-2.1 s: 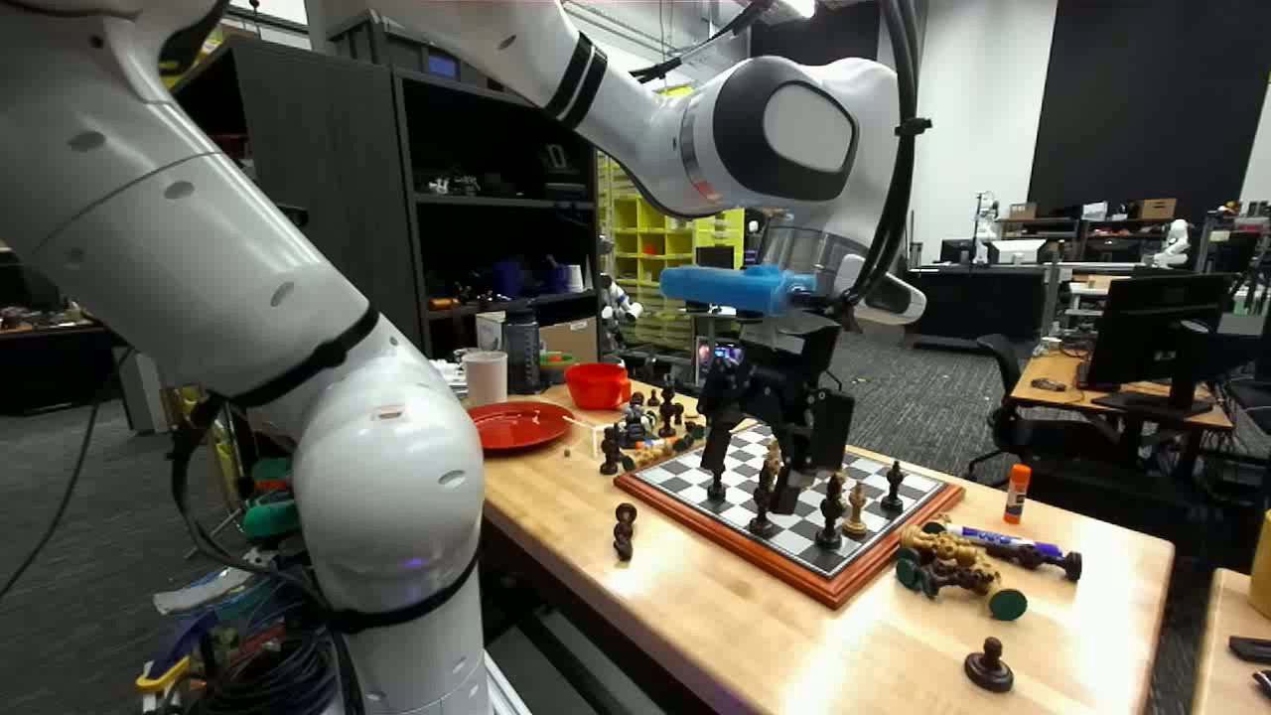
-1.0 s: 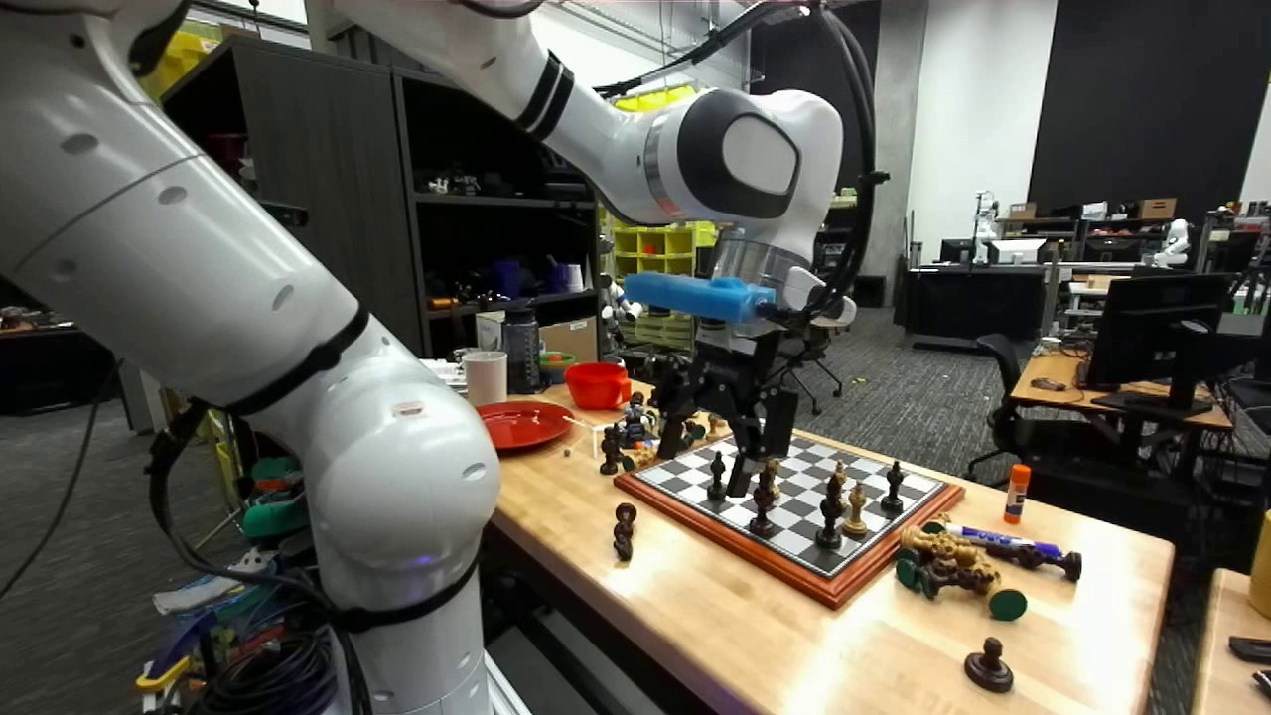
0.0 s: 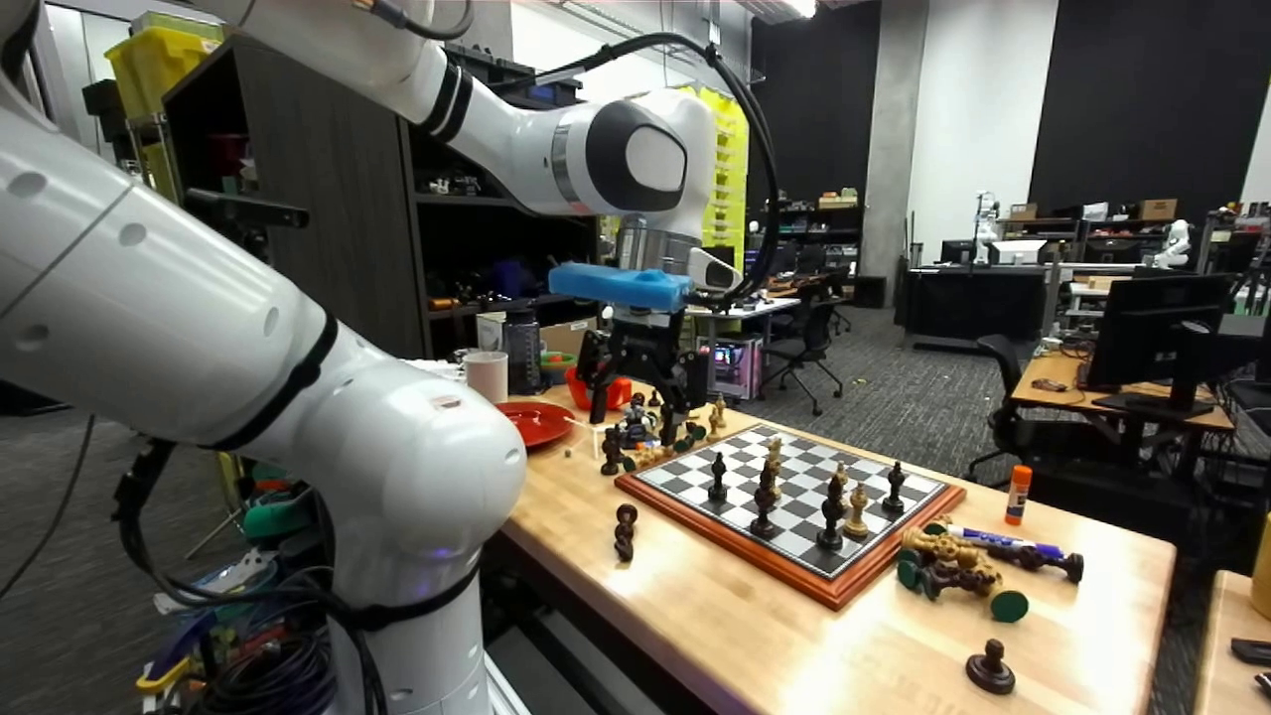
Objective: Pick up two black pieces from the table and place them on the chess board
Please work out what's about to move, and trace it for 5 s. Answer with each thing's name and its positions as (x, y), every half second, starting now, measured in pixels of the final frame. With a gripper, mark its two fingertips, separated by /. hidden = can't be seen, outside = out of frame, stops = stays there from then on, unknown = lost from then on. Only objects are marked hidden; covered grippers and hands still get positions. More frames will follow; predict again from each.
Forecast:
gripper: (666, 447)/(601, 427) (662, 445)/(596, 426) (619, 434)/(555, 423) (597, 430)/(535, 420) (598, 429)/(535, 420) (598, 429)/(535, 420) (588, 431)/(525, 422) (570, 432)/(508, 422) stops

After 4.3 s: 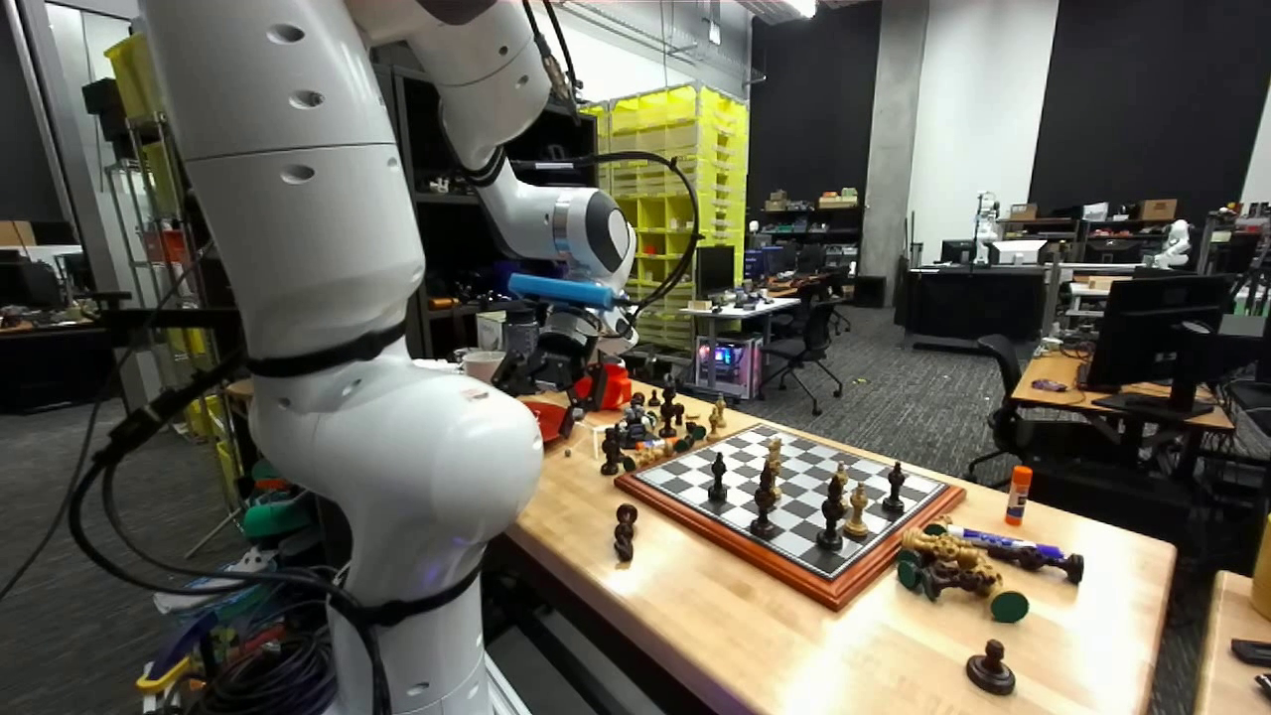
gripper: (561, 438)/(502, 423) (561, 437)/(502, 422) (561, 436)/(502, 422) (561, 436)/(502, 422) (543, 448)/(490, 429) (549, 446)/(502, 429) (582, 433)/(538, 422) (609, 435)/(569, 424) (617, 443)/(577, 431) stops

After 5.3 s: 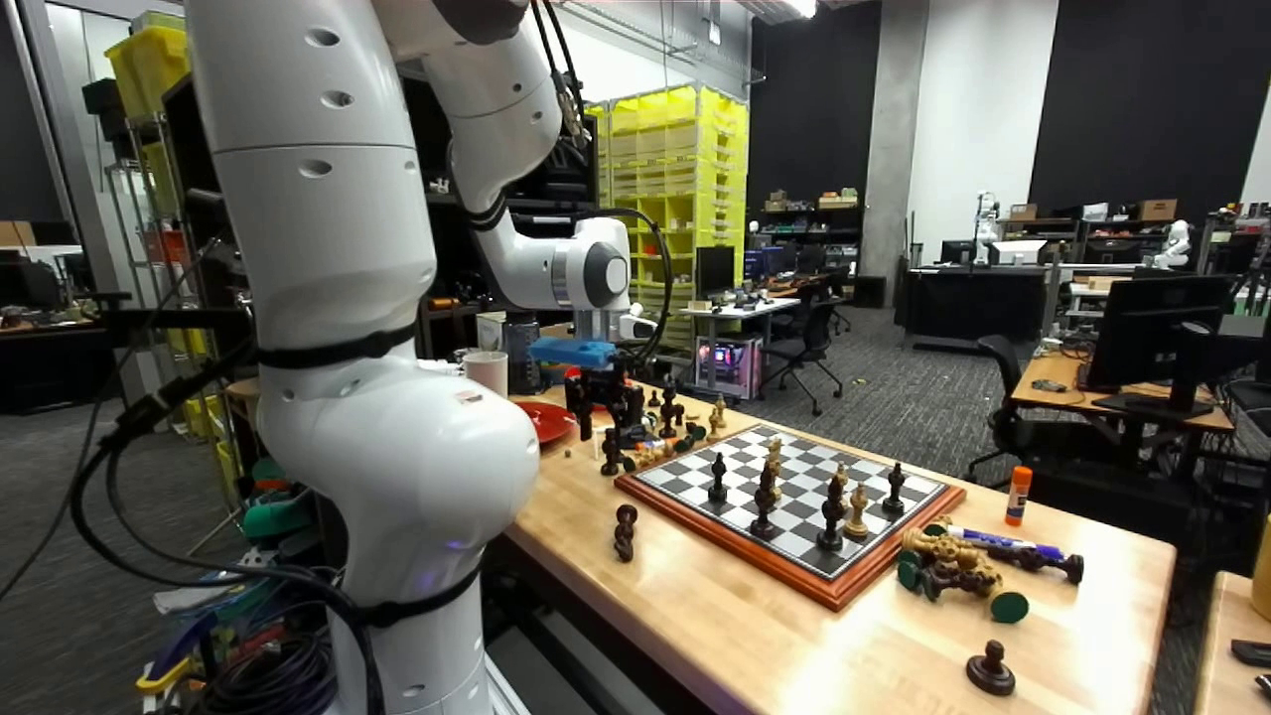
black knight chess piece: (610, 451) (612, 451) (614, 449) (614, 449) (614, 449) (613, 448) (610, 447) (606, 449) (611, 417) (646, 392) (671, 411)
gripper: (621, 448)/(588, 439) (608, 451)/(599, 448) (605, 449)/(604, 449) (615, 450)/(594, 445) (624, 442)/(583, 433) (622, 440)/(595, 435) (619, 436)/(610, 434) (615, 439)/(606, 438) (616, 403)/(606, 402) (653, 382)/(644, 380) (685, 398)/(676, 396)

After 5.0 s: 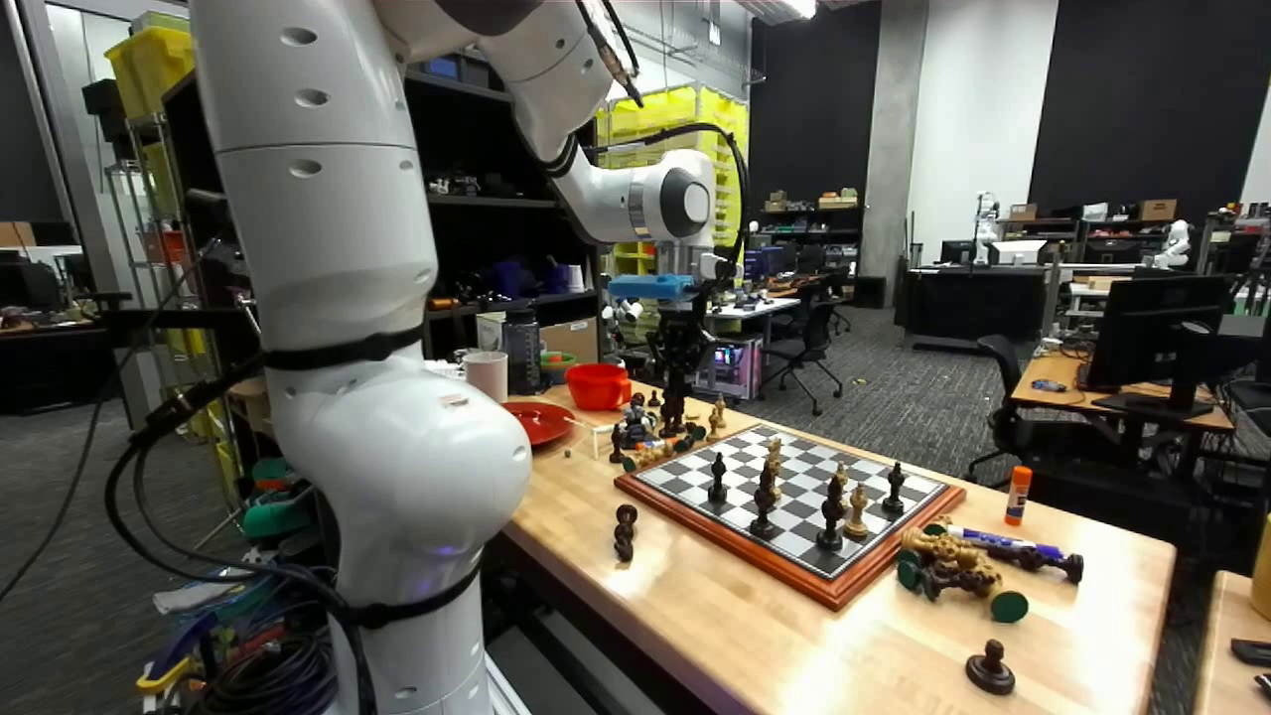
black knight chess piece: (671, 411) (679, 430) (681, 444) stops
gripper: (685, 398)/(676, 396) (688, 424)/(680, 420) (695, 428)/(686, 424) (689, 429)/(663, 418) (630, 426)/(592, 412) (576, 423)/(536, 413) (556, 424)/(517, 415) (569, 423)/(530, 415) (614, 405)/(575, 398) (636, 379)/(601, 369) (644, 373)/(611, 364)

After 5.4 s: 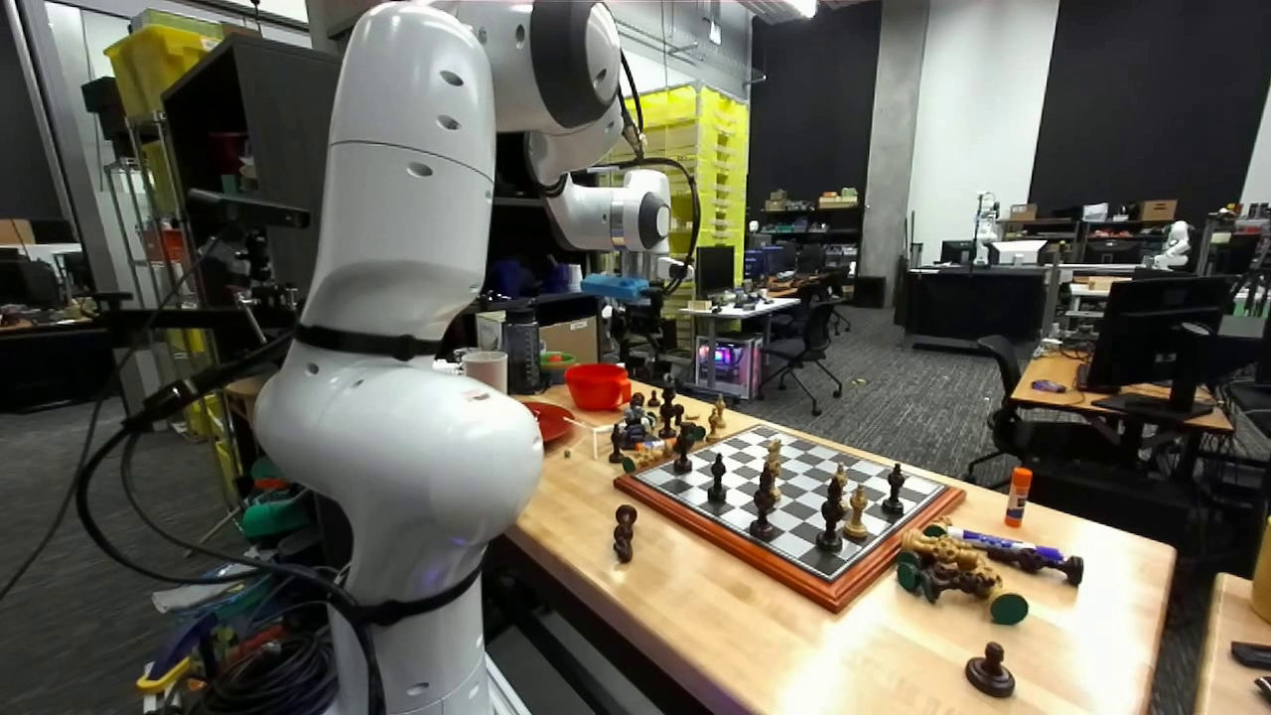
gripper: (658, 372)/(626, 362) (674, 375)/(644, 364) (683, 383)/(653, 372) (679, 386)/(663, 380) (682, 380)/(681, 380) (683, 381)/(678, 379) (684, 383)/(664, 375) (688, 383)/(658, 373) (680, 389)/(656, 381) (670, 390)/(661, 387) (669, 375)/(659, 372)

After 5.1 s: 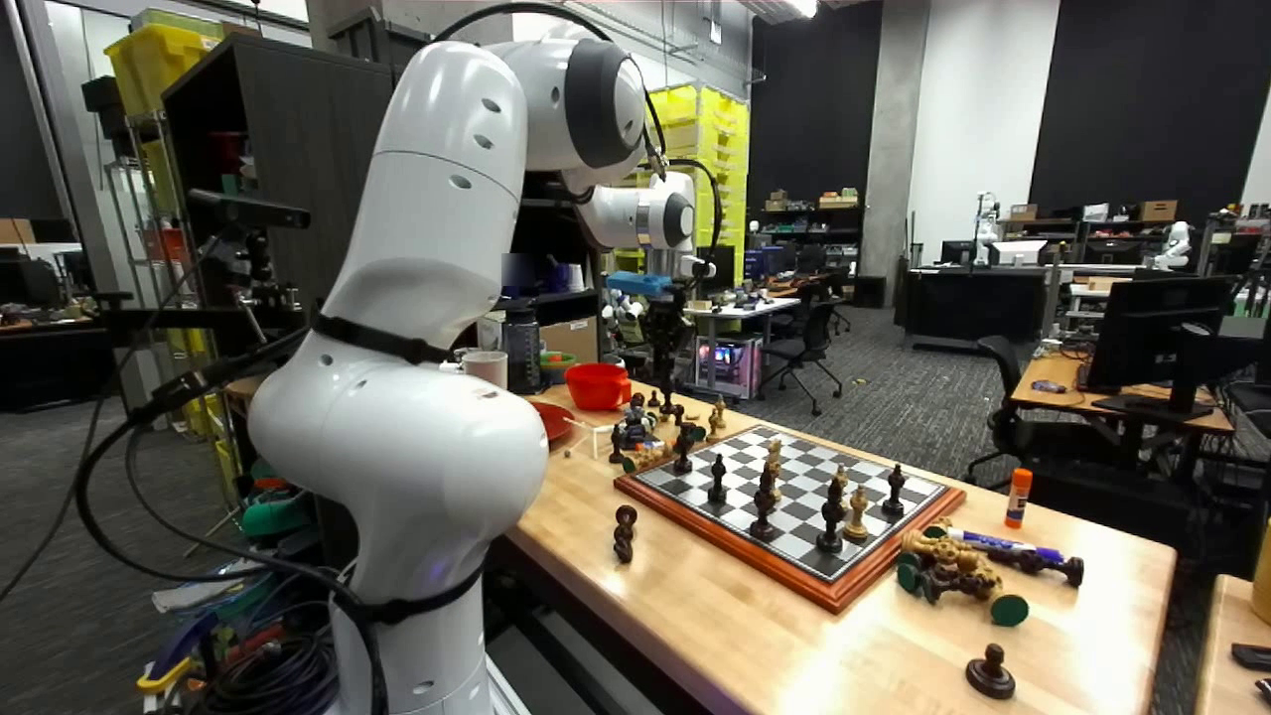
tall black chess piece: (665, 387) (719, 338) (759, 311) (761, 345) (759, 382) (759, 404) (760, 417) stops
gripper: (669, 368)/(659, 365) (704, 303)/(694, 301) (769, 305)/(760, 303) (763, 338)/(755, 335) (763, 361)/(755, 358) (765, 380)/(757, 376) (765, 395)/(756, 391) (770, 398)/(760, 393) (772, 400)/(760, 394) (770, 384)/(742, 371) (766, 316)/(729, 308)

